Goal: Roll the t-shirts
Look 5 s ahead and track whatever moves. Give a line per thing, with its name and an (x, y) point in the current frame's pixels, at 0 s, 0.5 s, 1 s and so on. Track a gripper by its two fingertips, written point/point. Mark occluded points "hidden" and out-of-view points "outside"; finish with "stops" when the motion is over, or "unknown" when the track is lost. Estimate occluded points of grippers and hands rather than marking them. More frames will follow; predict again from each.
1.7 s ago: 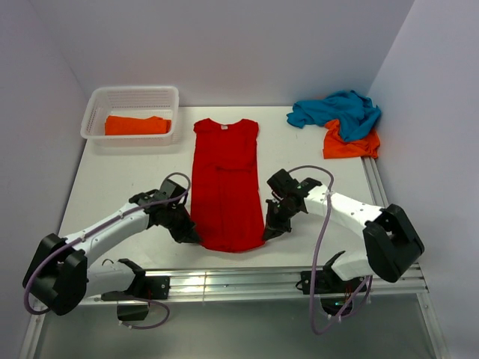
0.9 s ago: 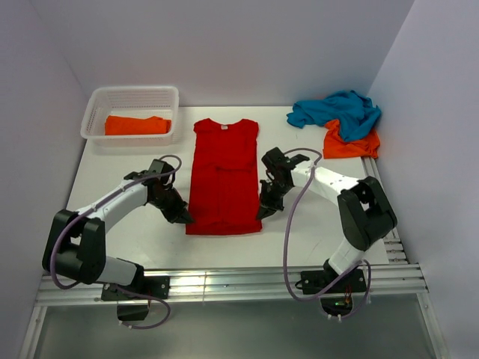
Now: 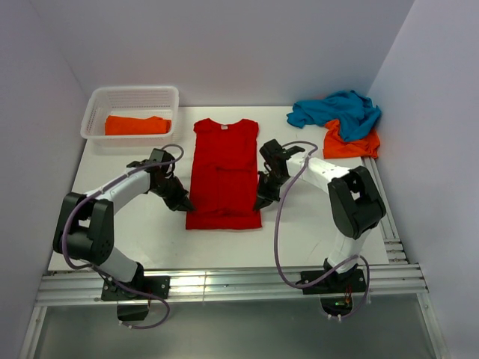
red t-shirt: (225, 176) (225, 176) (225, 176) (225, 176) (225, 176) (225, 176) (225, 176) (225, 177) (228, 187) (229, 187) (228, 181)
robot's left gripper: (196, 210)/(196, 210) (193, 212)/(198, 207) (188, 198)/(201, 186) (185, 218)/(200, 205) (185, 230)/(200, 217) (189, 231)/(201, 219) (191, 231)/(195, 227) (194, 227)/(194, 227) (196, 243)/(196, 243) (195, 231)/(195, 231) (194, 213)/(194, 213)
robot's right gripper: (254, 210)/(254, 210) (256, 209)/(256, 209) (251, 187)/(262, 194) (254, 209)/(266, 216) (254, 224)/(265, 232) (256, 225)/(256, 225) (257, 225)/(257, 225) (258, 227)/(258, 227) (264, 240)/(264, 240) (263, 235)/(263, 235) (260, 213)/(260, 213)

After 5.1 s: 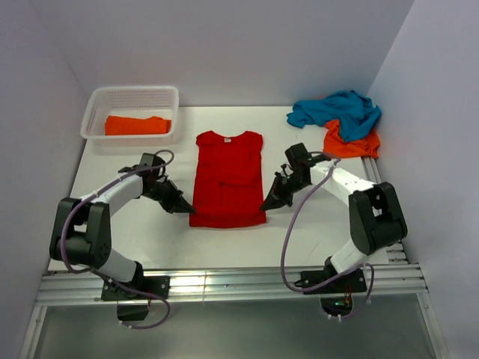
robot's left gripper: (195, 210)/(195, 210) (196, 196)/(196, 196) (194, 200)/(200, 192) (187, 195)/(199, 181) (200, 198)/(209, 187) (218, 207)/(225, 199) (215, 209)/(221, 201) (213, 197)/(220, 189) (215, 222)/(222, 214) (204, 222)/(212, 213) (196, 215)/(205, 204)
robot's right gripper: (261, 209)/(261, 209) (260, 200)/(260, 200) (259, 197)/(261, 200) (262, 186)/(271, 193) (251, 196)/(251, 196) (228, 207)/(228, 207) (238, 205)/(238, 205) (238, 199)/(238, 199) (240, 223)/(240, 223) (250, 216)/(250, 216) (254, 211)/(262, 218)

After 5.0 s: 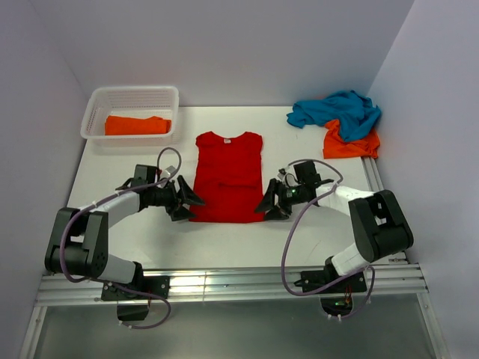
red t-shirt: (228, 179) (228, 179) (228, 179) (228, 179) (228, 179) (229, 184) (233, 197) (234, 197) (234, 189) (234, 186) (233, 184)
robot's left gripper: (196, 215)/(205, 204) (190, 228)/(200, 213) (192, 224)/(199, 213) (192, 222)/(198, 211) (192, 216)/(193, 215) (193, 217)/(193, 217) (196, 235)/(196, 235) (196, 232)/(196, 232) (195, 214)/(195, 214) (197, 202)/(197, 202) (197, 196)/(197, 196)
robot's right gripper: (254, 211)/(263, 218) (257, 214)/(266, 224) (259, 213)/(262, 218) (260, 213)/(261, 215) (260, 213)/(260, 214) (262, 218)/(262, 218) (269, 234)/(269, 234) (269, 229)/(269, 229) (269, 216)/(269, 216) (268, 202)/(268, 202) (265, 197)/(265, 197)

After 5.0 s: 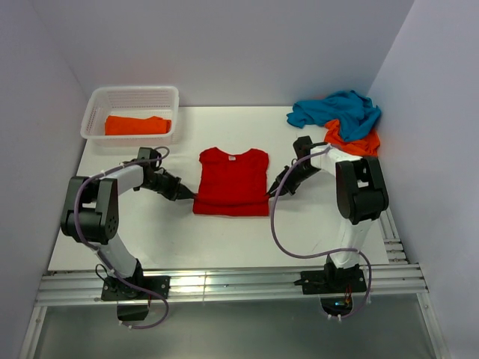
robot's left gripper: (197, 196)/(197, 196) (195, 188)/(201, 174) (201, 165)/(206, 155) (219, 179)/(219, 179) (221, 190)/(221, 190) (219, 176)/(219, 176) (215, 206)/(215, 206) (210, 197)/(215, 193) (189, 211)/(201, 198) (192, 215)/(202, 199) (195, 211)/(203, 198)
robot's right gripper: (265, 197)/(265, 197) (261, 185)/(268, 196) (266, 167)/(266, 167) (239, 186)/(239, 186) (243, 190)/(243, 190) (240, 182)/(240, 182) (246, 212)/(246, 212) (248, 200)/(257, 207) (258, 210)/(268, 221) (259, 205)/(265, 217) (263, 203)/(266, 209)

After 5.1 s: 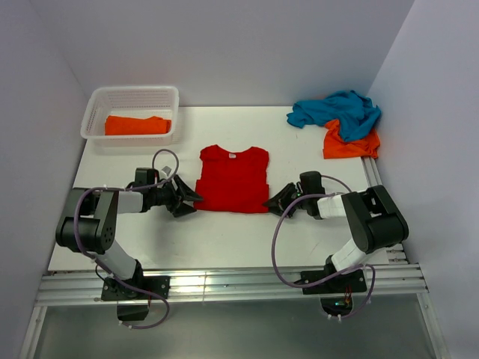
red t-shirt: (233, 181) (233, 180) (233, 181) (235, 193) (236, 211) (238, 211) (239, 204) (240, 197) (241, 195) (242, 190) (242, 181)
robot's left gripper: (195, 209)/(202, 198) (195, 208)/(201, 199) (197, 201)/(197, 201) (199, 222)/(199, 222) (200, 239)/(200, 239) (201, 239)/(201, 239) (201, 220)/(201, 220) (203, 208)/(203, 208) (204, 201)/(204, 201) (206, 195)/(206, 195) (207, 182)/(207, 182)
robot's right gripper: (263, 204)/(265, 208) (264, 205)/(265, 205) (263, 203)/(263, 203) (267, 218)/(267, 218) (273, 236)/(273, 236) (276, 233)/(276, 233) (276, 219)/(276, 219) (276, 213)/(276, 213) (278, 208)/(278, 208) (279, 198)/(279, 198) (278, 186)/(278, 186)

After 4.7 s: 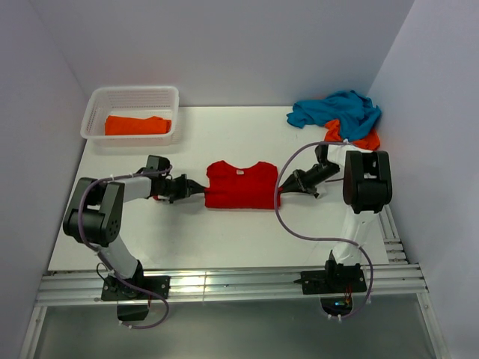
red t-shirt: (242, 187) (242, 176) (242, 172) (242, 174) (241, 182) (241, 182) (241, 182) (241, 182) (242, 182) (243, 182) (239, 212)
robot's left gripper: (207, 190)/(207, 190) (207, 177)/(207, 177) (208, 177)/(206, 162) (206, 181)/(205, 158) (195, 204)/(199, 179) (192, 213)/(201, 193) (204, 210)/(213, 192) (205, 210)/(213, 194) (207, 209)/(212, 200) (213, 204)/(213, 204) (213, 241)/(213, 241)
robot's right gripper: (278, 192)/(278, 192) (278, 182)/(278, 182) (278, 169)/(280, 178) (279, 164)/(285, 185) (279, 181)/(288, 203) (276, 198)/(285, 215) (265, 200)/(272, 214) (271, 206)/(272, 209) (271, 208)/(271, 208) (271, 208)/(271, 208) (276, 232)/(276, 232)

